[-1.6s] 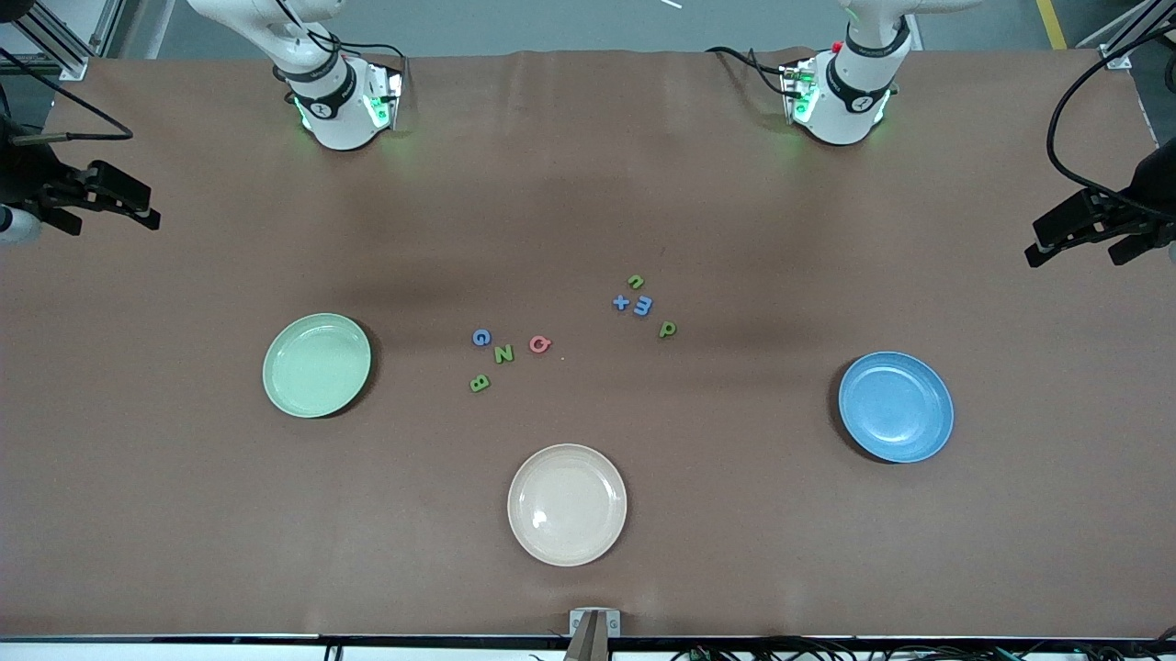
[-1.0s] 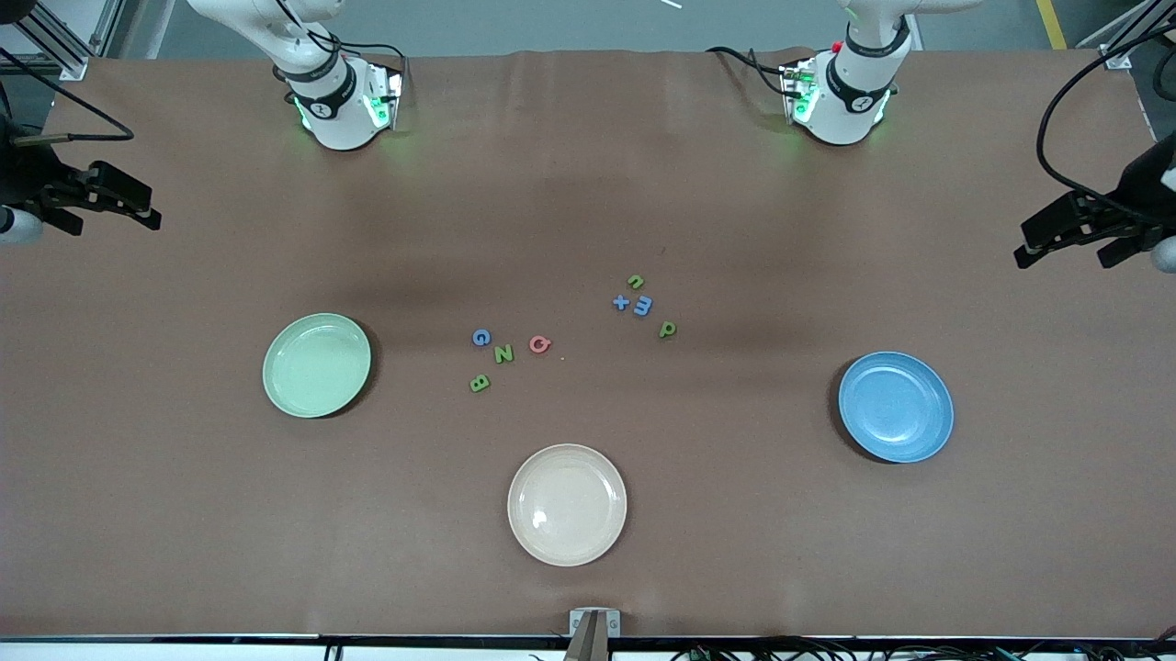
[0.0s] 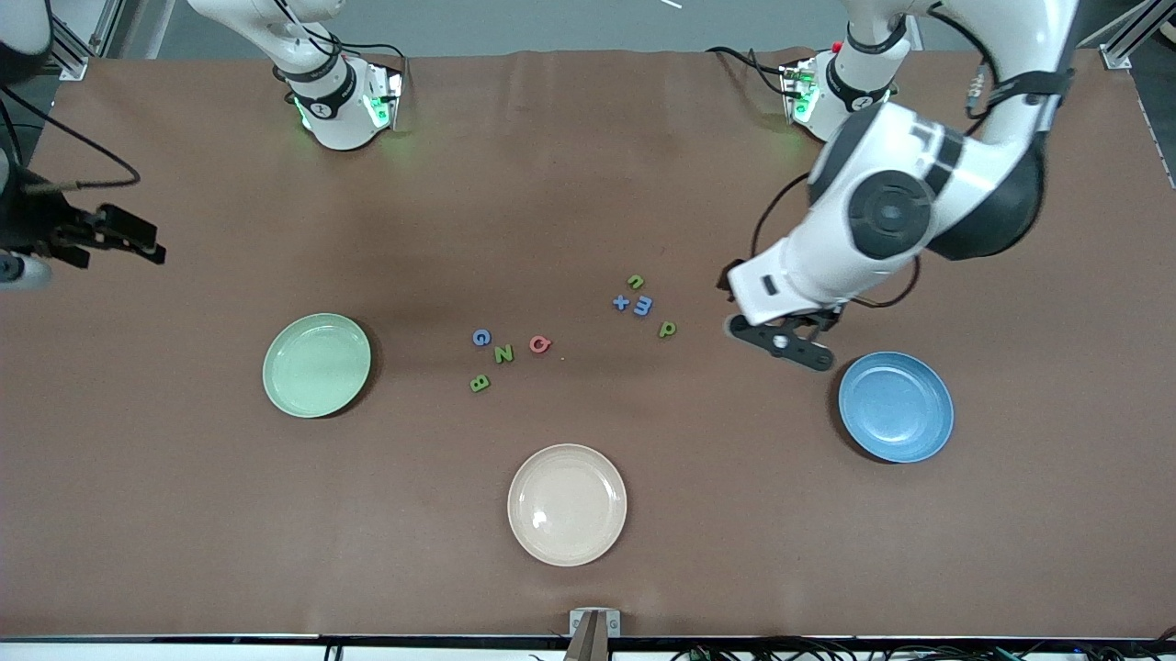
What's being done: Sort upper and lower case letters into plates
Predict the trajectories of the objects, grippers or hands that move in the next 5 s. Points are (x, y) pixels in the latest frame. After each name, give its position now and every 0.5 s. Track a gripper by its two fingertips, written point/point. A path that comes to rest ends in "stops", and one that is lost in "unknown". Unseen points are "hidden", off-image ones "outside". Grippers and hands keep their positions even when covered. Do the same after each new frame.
robot's left gripper: (730, 297)/(789, 320) (684, 304)/(741, 320) (694, 310)/(747, 330) (667, 305)/(705, 322) (659, 310)/(691, 326) (649, 317)/(679, 332) (653, 319)/(681, 334) (656, 321)/(680, 333) (660, 325)/(674, 332) (662, 327)/(674, 333) (707, 330)/(720, 336)
robot's right gripper: (95, 265)/(164, 261) (152, 336)/(212, 334) (260, 363)/(308, 385) (366, 381)/(404, 413) (414, 375)/(447, 410) (435, 375)/(463, 412) (450, 371)/(478, 407) (456, 368)/(483, 403) (469, 369)/(490, 394) (478, 378)/(486, 388) (433, 380)/(442, 390)

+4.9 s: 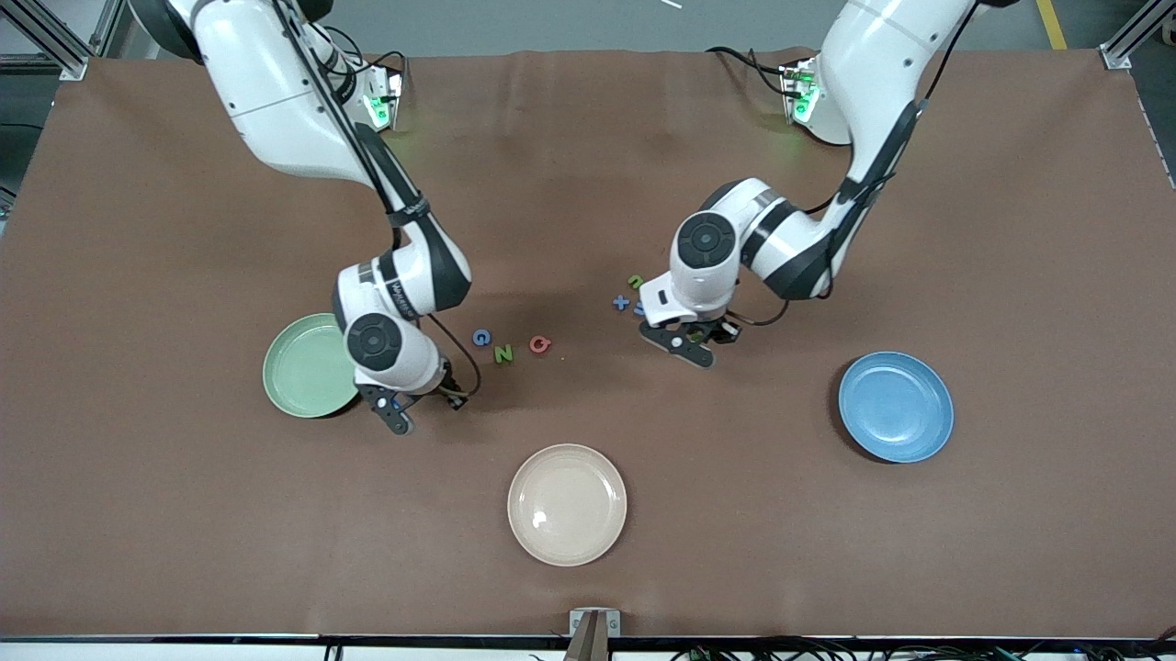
robot's left gripper: (694, 329)/(707, 336) (809, 335)/(824, 342) (885, 343)/(900, 351) (916, 376)/(932, 383) (910, 400)/(925, 406) (909, 407)/(923, 413) (907, 408)/(923, 414) (883, 397)/(930, 411) (793, 357)/(847, 363) (708, 307)/(761, 314) (651, 297)/(698, 307)
robot's right gripper: (444, 379)/(453, 389) (367, 375)/(378, 384) (323, 351)/(335, 359) (307, 349)/(318, 355) (307, 348)/(319, 354) (309, 346)/(329, 356) (311, 342)/(353, 364) (407, 336)/(443, 365) (435, 332)/(466, 365) (457, 331)/(484, 364) (463, 330)/(487, 358)

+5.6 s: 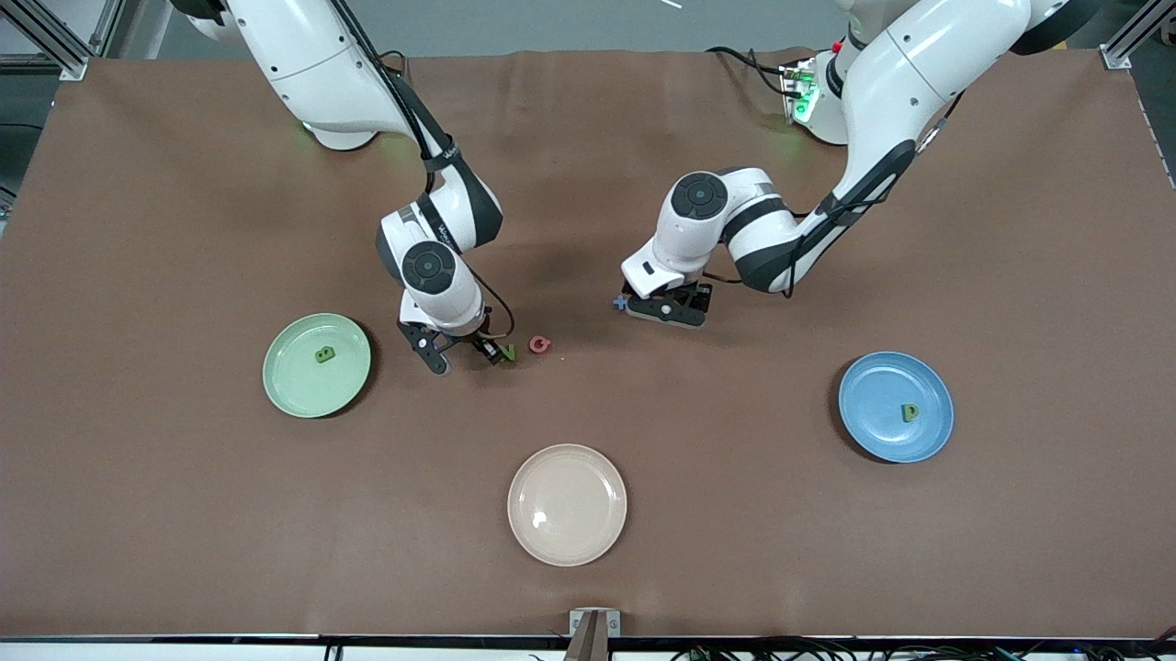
robot's left gripper: (639, 301)/(684, 311) (639, 302)/(674, 310) (629, 305)/(663, 313) (634, 306)/(669, 314) (637, 306)/(675, 314) (640, 307)/(662, 311) (644, 308)/(657, 311) (652, 314)/(666, 316) (731, 316)/(747, 319) (842, 328)/(857, 334) (899, 353)/(914, 360)
robot's right gripper: (472, 330)/(492, 354) (476, 336)/(487, 349) (401, 351)/(414, 363) (333, 357)/(348, 367) (337, 352)/(352, 361) (336, 352)/(353, 361) (325, 347)/(364, 369) (398, 343)/(433, 372) (456, 344)/(485, 379) (482, 340)/(506, 376) (494, 335)/(515, 369)

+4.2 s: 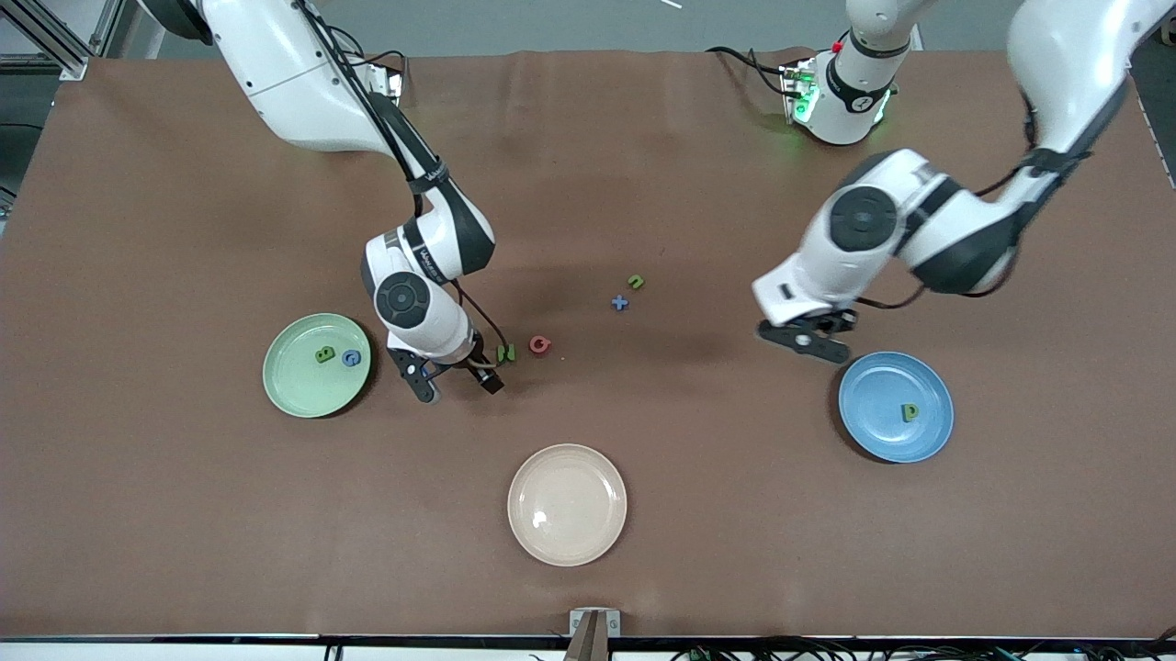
green letter N: (505, 353) (511, 347) (517, 342) (524, 334) (531, 319) hidden hidden hidden hidden (531, 319) hidden
robot's left gripper: (790, 322)/(806, 327) (865, 338)/(881, 344) (906, 363)/(921, 370) (905, 374)/(920, 380) (904, 376)/(918, 382) (898, 377)/(921, 387) (855, 356)/(906, 377) (780, 305)/(835, 319) (681, 247)/(732, 265) (631, 249)/(677, 265) (624, 248)/(669, 263)
robot's right gripper: (469, 344)/(495, 380) (489, 336)/(512, 373) (497, 338)/(515, 367) (502, 351)/(510, 363) (453, 364)/(454, 366) (500, 331)/(525, 346) (509, 327)/(554, 335) (504, 327)/(548, 332) (512, 318)/(554, 322) (507, 314)/(548, 319) (505, 311)/(545, 315)

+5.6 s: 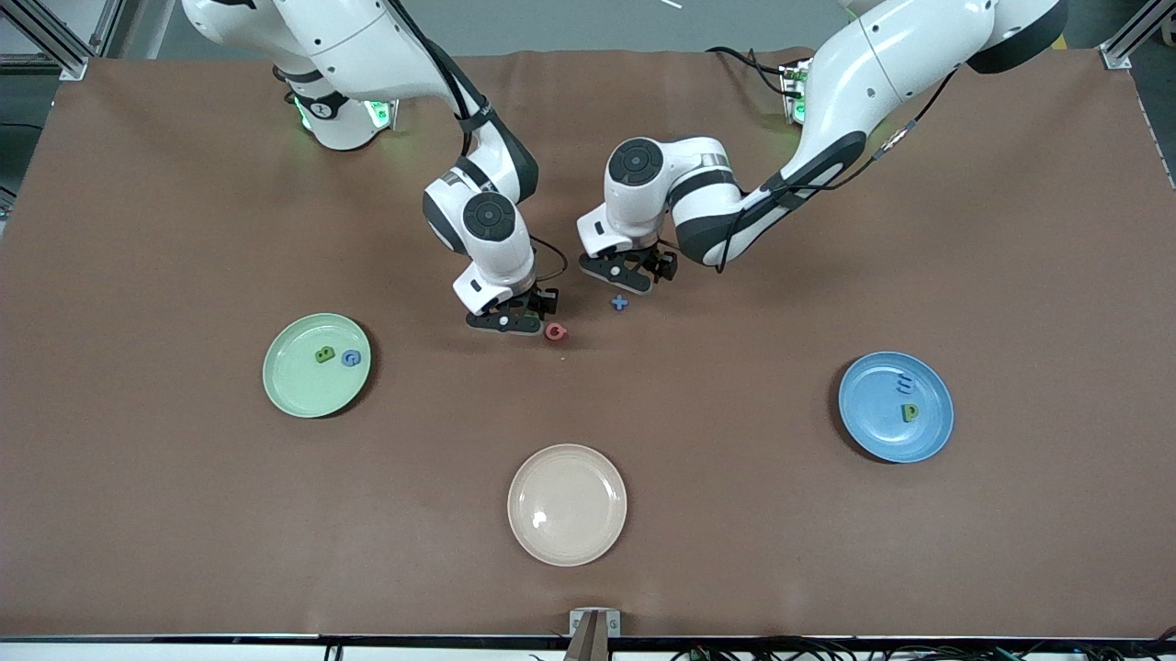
robot's left gripper: (614, 260)/(656, 276) (618, 271)/(656, 287) (622, 272)/(654, 285) (624, 273)/(652, 284) (628, 276)/(648, 284) (629, 278)/(645, 284) (629, 279)/(643, 284) (630, 280)/(641, 285) (639, 289)/(651, 293) (725, 299)/(738, 305) (864, 330)/(878, 339)
robot's right gripper: (509, 312)/(542, 315) (512, 312)/(541, 314) (514, 317)/(541, 319) (517, 322)/(533, 324) (489, 338)/(505, 340) (352, 377)/(370, 377) (285, 376)/(302, 375) (296, 359)/(313, 358) (289, 350)/(306, 348) (272, 352)/(317, 347) (349, 345)/(398, 357)

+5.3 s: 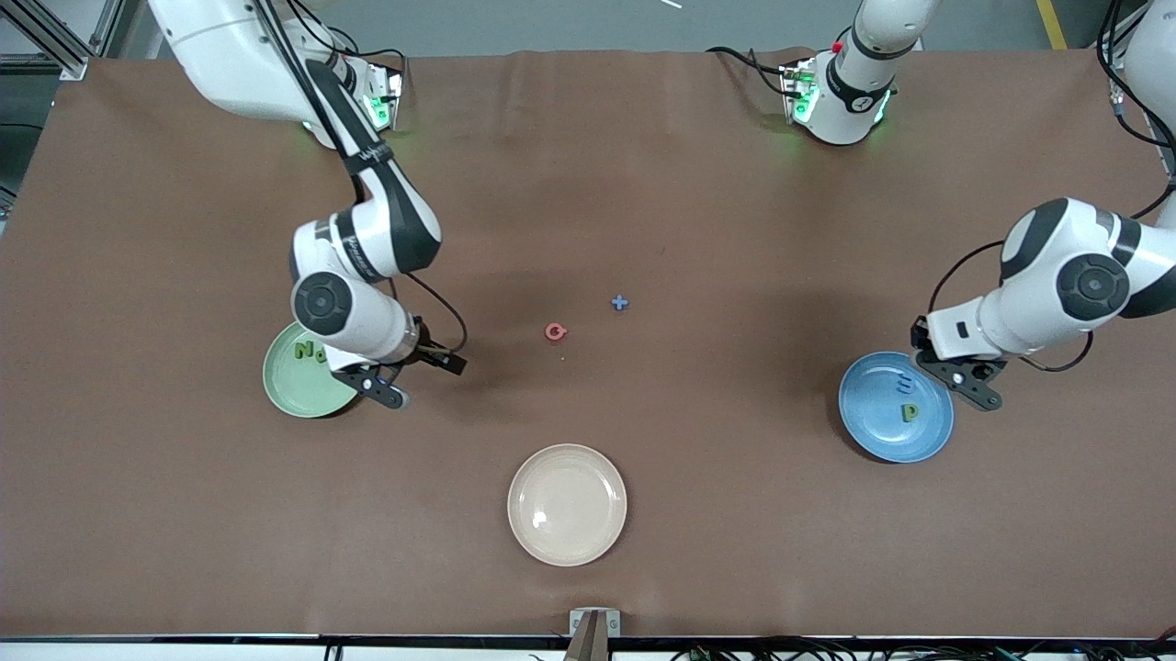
red letter Q: (555, 332) (555, 332) (555, 332) (555, 332) (555, 332) hidden hidden hidden hidden hidden (346, 384)
robot's left gripper: (921, 355)/(934, 363) (897, 380)/(910, 386) (895, 383)/(908, 389) (880, 380)/(893, 385) (879, 379)/(892, 384) (864, 379)/(895, 391) (802, 352)/(857, 363) (700, 326)/(755, 324) (623, 318)/(673, 312) (593, 306)/(639, 301) (604, 306)/(643, 302)
robot's right gripper: (416, 343)/(458, 365) (480, 341)/(515, 371) (501, 329)/(532, 363) (506, 324)/(533, 362) (535, 315)/(558, 344) (543, 317)/(562, 341) (547, 323)/(559, 338) (535, 335)/(546, 348) (442, 369)/(456, 381) (356, 393)/(372, 401) (314, 386)/(331, 392)

